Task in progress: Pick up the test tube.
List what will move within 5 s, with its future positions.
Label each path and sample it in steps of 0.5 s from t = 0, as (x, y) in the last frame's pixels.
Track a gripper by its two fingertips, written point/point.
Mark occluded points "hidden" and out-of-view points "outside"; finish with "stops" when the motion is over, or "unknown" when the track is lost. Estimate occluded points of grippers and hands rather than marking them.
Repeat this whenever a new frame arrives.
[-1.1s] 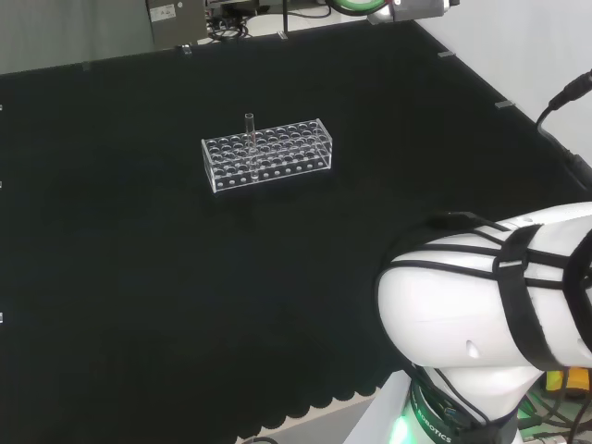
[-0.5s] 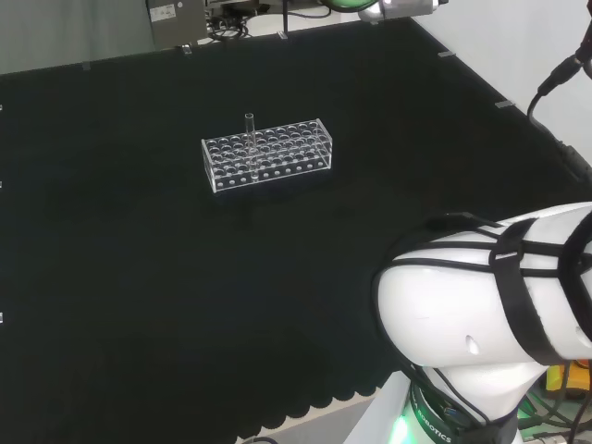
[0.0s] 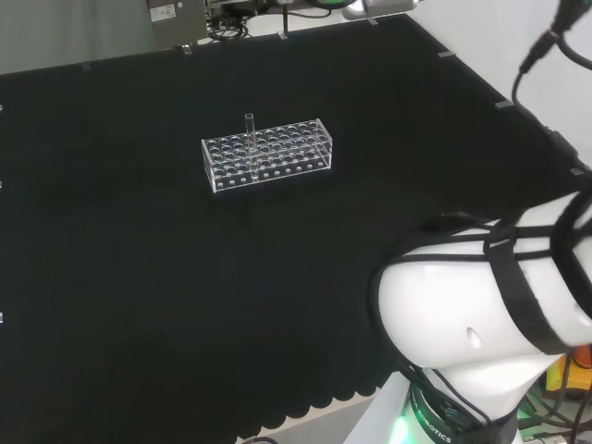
robot gripper: outside (234, 24)/(232, 15) (229, 50)/(228, 39) (229, 74)/(227, 61) (235, 94)/(233, 80) (241, 114)/(240, 100) (245, 129)/(243, 114) (244, 137)/(243, 123) (244, 143)/(243, 128) stops

